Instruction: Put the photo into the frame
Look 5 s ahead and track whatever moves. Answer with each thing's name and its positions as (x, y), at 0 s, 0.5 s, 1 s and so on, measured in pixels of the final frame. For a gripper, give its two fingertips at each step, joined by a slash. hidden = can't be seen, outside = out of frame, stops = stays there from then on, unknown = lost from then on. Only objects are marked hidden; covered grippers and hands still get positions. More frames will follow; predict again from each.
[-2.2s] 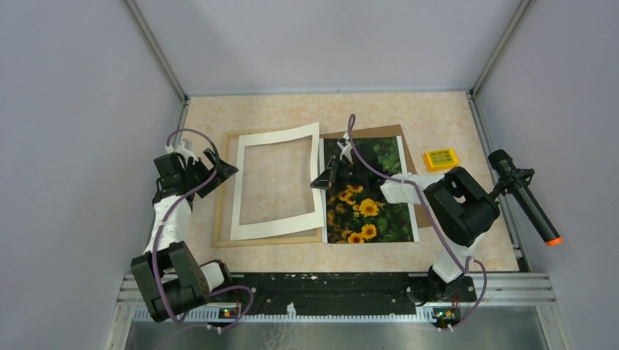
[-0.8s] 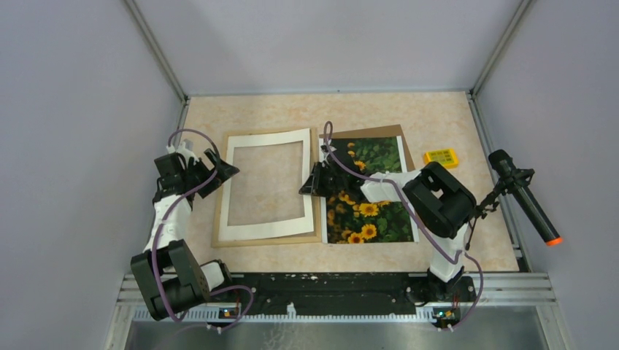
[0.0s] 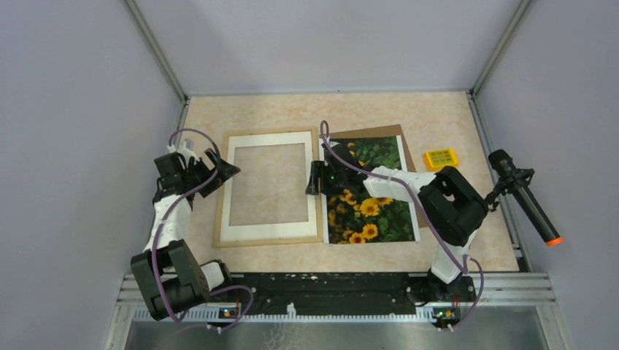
sunflower photo with white back: (368, 189) (368, 189) (368, 189) (368, 189) (368, 189) (368, 189) (368, 189) (370, 185) (355, 174) (277, 147) (295, 159)
robot's left gripper: (222, 182)/(238, 169) (224, 180)/(239, 168) (251, 180)/(267, 172) (254, 176)/(270, 172) (252, 176)/(268, 171) (251, 176)/(267, 171) (251, 176)/(267, 171) (251, 176)/(267, 171) (249, 176)/(265, 170) (230, 176)/(249, 167) (228, 177)/(246, 167)
robot's right gripper: (307, 191)/(321, 191) (315, 187)/(329, 187) (342, 193)/(361, 189) (326, 240)/(341, 223) (322, 244)/(331, 233) (329, 239)/(335, 232) (335, 236)/(339, 233) (341, 220)/(341, 220) (337, 180)/(337, 180) (264, 122)/(264, 122) (338, 160)/(338, 160)

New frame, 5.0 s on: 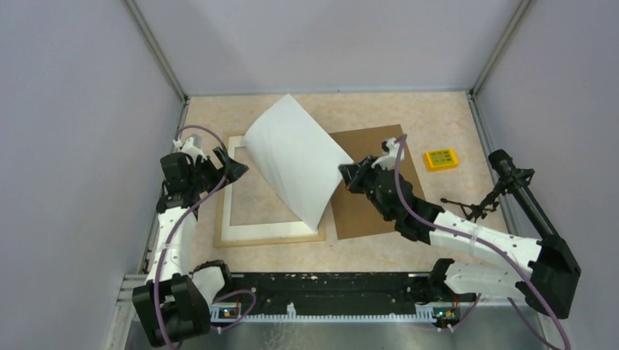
sunflower photo with white back: (297, 161) (308, 172) (307, 175) (300, 185) (297, 190) (297, 191) (293, 192) (289, 192) (286, 190) stops
robot's left gripper: (228, 177)/(246, 167) (229, 177)/(247, 167) (230, 177)/(247, 167) (230, 176)/(248, 167) (230, 176)/(248, 167) (256, 163)/(274, 159) (265, 116)/(287, 118) (263, 131)/(285, 132) stops
robot's right gripper: (341, 163)/(341, 163) (356, 184)/(356, 184) (348, 176)/(348, 176) (347, 189)/(347, 189) (319, 230)/(339, 230) (340, 223)/(360, 224) (336, 211)/(343, 213) (330, 207)/(330, 207) (324, 203)/(324, 203) (323, 202)/(323, 202) (321, 198)/(321, 198)

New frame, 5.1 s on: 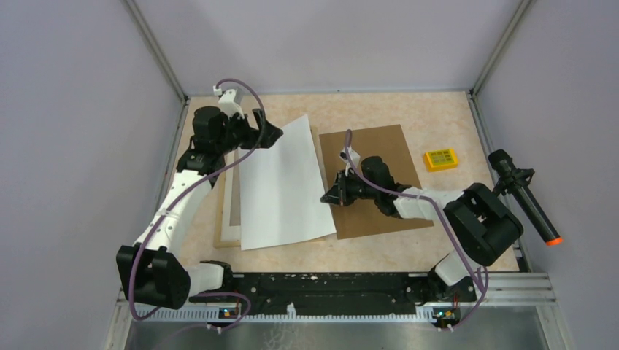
sunflower photo with white back: (283, 186) (280, 180) (273, 184) (269, 184) (266, 185) (264, 183) stops
robot's right gripper: (321, 198)/(321, 198) (317, 191)/(317, 191) (308, 194)/(308, 194) (304, 194)/(304, 194) (299, 193)/(305, 195) (294, 187)/(294, 188) (288, 182)/(288, 182) (285, 174)/(285, 174) (290, 174)/(290, 174) (289, 173)/(289, 173) (288, 177)/(289, 180)

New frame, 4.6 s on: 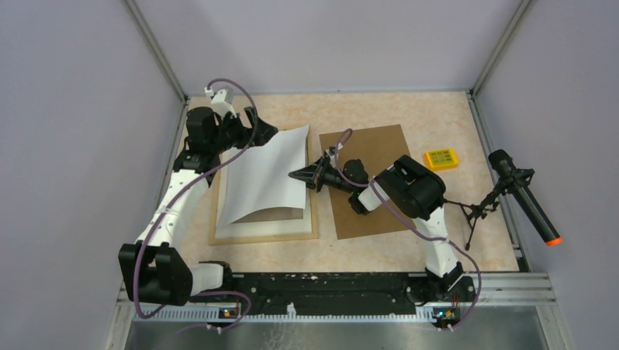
robot's right gripper: (289, 174)/(289, 174) (289, 180)/(290, 184) (292, 184)/(293, 186) (287, 179)/(287, 179) (281, 169)/(281, 169) (274, 159)/(274, 160) (272, 160)/(272, 160) (275, 166)/(275, 166) (283, 180)/(283, 180) (287, 177)/(287, 177) (290, 179)/(291, 180)

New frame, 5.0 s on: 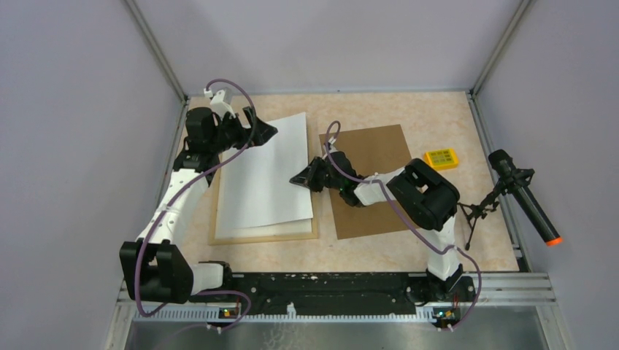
robot's left gripper: (255, 132)/(275, 128) (255, 132)/(274, 129) (256, 133)/(275, 129) (256, 133)/(275, 129) (256, 133)/(275, 129) (255, 133)/(273, 129) (256, 133)/(274, 129) (258, 135)/(276, 131) (259, 137)/(278, 134) (260, 139)/(279, 136) (273, 143)/(291, 141)
robot's right gripper: (291, 180)/(291, 180) (288, 182)/(288, 182) (286, 186)/(286, 186) (282, 185)/(282, 185) (284, 190)/(290, 192) (297, 186)/(310, 188) (305, 194)/(320, 192) (318, 204)/(337, 201) (314, 222)/(329, 219) (311, 224)/(323, 221) (343, 193)/(368, 191)

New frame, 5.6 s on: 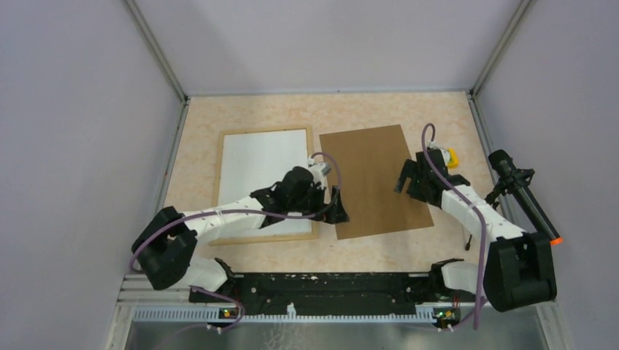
sunflower photo with white back: (264, 184) (264, 184) (264, 184) (264, 184) (263, 184) (260, 185) (259, 186) (255, 186) (251, 187) stops
wooden picture frame: (264, 185) (264, 185) (264, 185) (264, 184) (263, 184) (260, 185) (259, 186) (255, 186) (251, 187) stops
brown backing board: (373, 181) (373, 181) (372, 181) (369, 181) (357, 181) (355, 184) (355, 185) (355, 185) (352, 186) (345, 187) (341, 189)
robot's left gripper: (327, 212)/(348, 217) (329, 215)/(352, 217) (328, 212)/(351, 213) (334, 211)/(357, 211) (344, 202)/(366, 203) (339, 207)/(360, 211) (318, 218)/(342, 221) (305, 214)/(330, 217) (314, 216)/(338, 216) (319, 219)/(340, 213) (345, 196)/(361, 194)
robot's right gripper: (400, 188)/(425, 197) (400, 190)/(425, 198) (407, 188)/(431, 197) (401, 184)/(422, 191) (388, 189)/(406, 196) (387, 194)/(405, 201) (389, 200)/(408, 207) (389, 199)/(408, 206) (387, 195)/(406, 201) (391, 192)/(406, 198) (375, 207)/(388, 212)

